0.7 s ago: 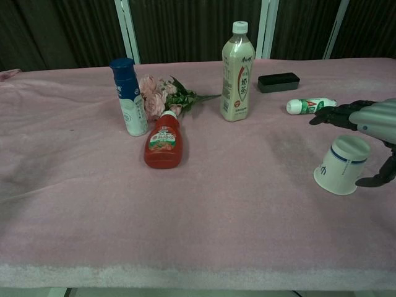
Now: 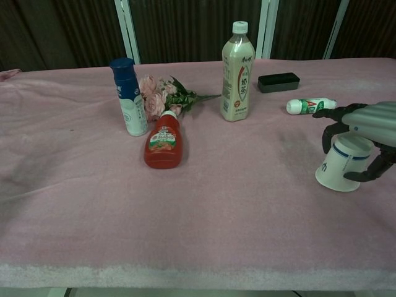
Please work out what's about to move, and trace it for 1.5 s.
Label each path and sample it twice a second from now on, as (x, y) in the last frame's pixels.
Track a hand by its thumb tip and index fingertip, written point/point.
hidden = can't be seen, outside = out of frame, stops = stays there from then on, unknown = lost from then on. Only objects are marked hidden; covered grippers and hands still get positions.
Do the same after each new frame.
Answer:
white paper cup: (343, 162) (368, 124) (362, 132) (358, 136)
robot hand: (345, 176)/(326, 152) (368, 136)/(353, 114) (368, 141)/(349, 113) (389, 137)/(359, 86)

